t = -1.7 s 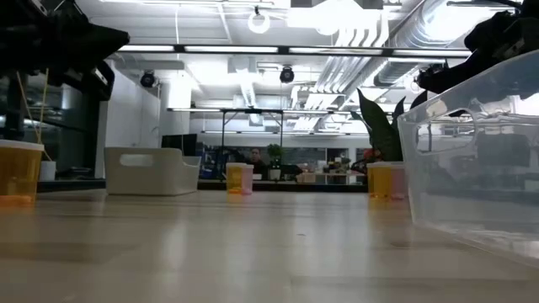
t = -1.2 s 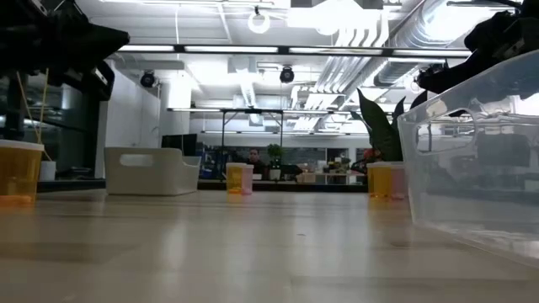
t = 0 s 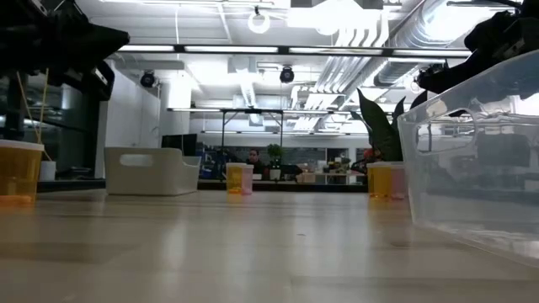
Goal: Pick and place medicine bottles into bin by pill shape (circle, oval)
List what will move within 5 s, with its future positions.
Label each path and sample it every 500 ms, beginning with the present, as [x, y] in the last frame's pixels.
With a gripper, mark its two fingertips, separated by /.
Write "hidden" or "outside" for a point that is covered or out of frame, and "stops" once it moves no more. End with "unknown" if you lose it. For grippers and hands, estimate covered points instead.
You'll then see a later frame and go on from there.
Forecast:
robot's left gripper: [125, 22]/[125, 22] [125, 22]/[125, 22] [125, 22]/[125, 22] [132, 1]/[132, 0] [143, 6]/outside [53, 69]/[13, 38] [44, 103]/[2, 88] [29, 111]/outside [29, 128]/outside [39, 140]/outside [34, 143]/outside

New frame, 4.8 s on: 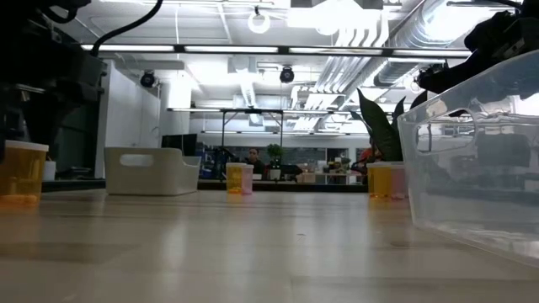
amber pill bottle: [20, 173] [20, 172] [84, 147] [151, 120] hidden hidden hidden hidden hidden hidden hidden
robot's left gripper: [36, 143]/outside [32, 143]/outside [117, 83]/[93, 82] [159, 101]/[153, 101] [160, 146]/[156, 146] [165, 156]/[157, 157] [175, 154]/[169, 157] [179, 155]/[173, 158] [179, 150]/[172, 152] [211, 75]/[212, 62] [206, 23]/outside
robot's right gripper: [419, 86]/[419, 86] [419, 86]/[419, 86] [419, 86]/[419, 86] [419, 86]/[419, 86] [419, 86]/[419, 86] [419, 86]/[419, 86] [419, 86]/[419, 86] [419, 86]/[419, 86] [419, 86]/[419, 86] [419, 86]/[419, 86] [418, 67]/[418, 67]

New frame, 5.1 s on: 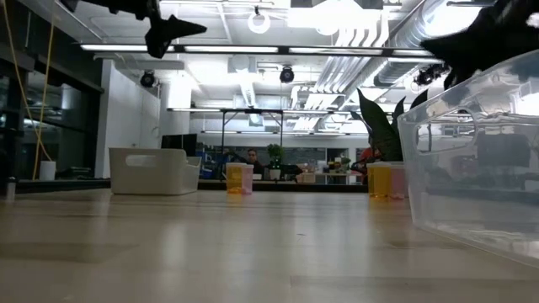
amber pill bottle: [380, 181] [380, 181] [380, 181] [380, 181] [380, 181] [369, 172] [309, 104] [279, 51] [277, 48] [271, 40] [265, 33]
robot's left gripper: [205, 16]/outside [207, 8]/outside [207, 7]/outside [206, 6]/outside [206, 4]/outside [206, 4]/outside [209, 40]/[207, 10] [249, 41]/[252, 17] [270, 43]/[275, 24] [274, 34]/[278, 12] [274, 32]/[278, 15]
robot's right gripper: [419, 43]/[419, 43] [407, 11]/[406, 14] [371, 119]/[394, 130] [361, 162]/[391, 163] [364, 174]/[390, 172] [362, 169]/[380, 170] [293, 86]/[308, 96] [272, 36]/[284, 53] [265, 28]/[277, 47] [261, 20]/[273, 40] [259, 14]/[269, 35]

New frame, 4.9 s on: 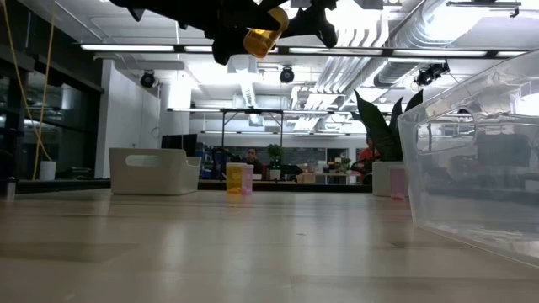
amber pill bottle: [265, 33] [263, 31] [247, 29] [201, 49] [163, 100] [163, 141] hidden hidden hidden hidden hidden
robot's left gripper: [274, 33]/[278, 14] [274, 31]/[277, 16] [258, 35]/[261, 22] [203, 35]/[208, 25] [158, 112]/[170, 107] [164, 142]/[176, 140] [164, 158]/[177, 157] [162, 159]/[178, 157] [165, 139]/[182, 131] [193, 67]/[204, 50] outside
robot's right gripper: [259, 14]/[269, 35] [259, 14]/[269, 36] [255, 2]/[267, 27] [257, 2]/[268, 25] [257, 2]/[268, 26] [257, 2]/[269, 26] [257, 2]/[269, 26] [257, 2]/[269, 26] [257, 2]/[269, 26] outside/[274, 19] outside/[301, 17]

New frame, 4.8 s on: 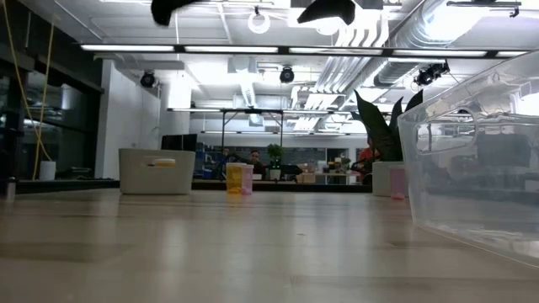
pink pill bottle: hidden hidden hidden hidden hidden hidden hidden [110, 80] [236, 60] [268, 58] [270, 58]
robot's left gripper: outside outside [33, 94]/outside outside outside outside outside [114, 51]/[104, 43] [246, 40]/[244, 34] [264, 41]/[263, 34] [263, 41]/[263, 34]
robot's right gripper: outside/[298, 22] [312, 13]/[317, 31] [312, 16]/[318, 32] [312, 16]/[318, 33] [311, 18]/[318, 33] [310, 18]/[318, 33] [310, 16]/[317, 32] [284, 24]/[288, 53] [260, 42]/[266, 65] [261, 52]/[266, 70] [264, 58]/[267, 70]

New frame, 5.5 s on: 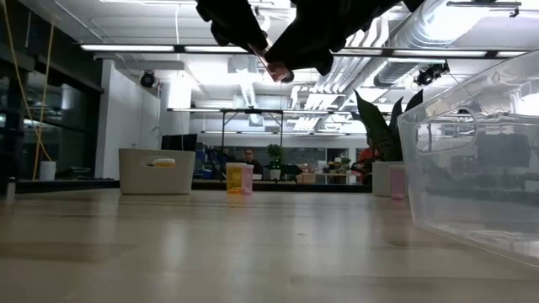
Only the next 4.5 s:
pink pill bottle: [270, 58] [283, 53] [318, 50] hidden hidden [519, 207] stops
robot's left gripper: [263, 40]/[263, 32] [267, 31]/[266, 19] [254, 9]/outside outside outside outside outside outside outside outside
robot's right gripper: [266, 62]/[268, 70] [281, 60]/[282, 68] [317, 58]/[317, 65] [440, 13]/[429, 34] outside/[537, 179] outside/[529, 179] [422, 24]/[413, 52] outside/[332, 16] outside/[331, 16] outside/[333, 20]

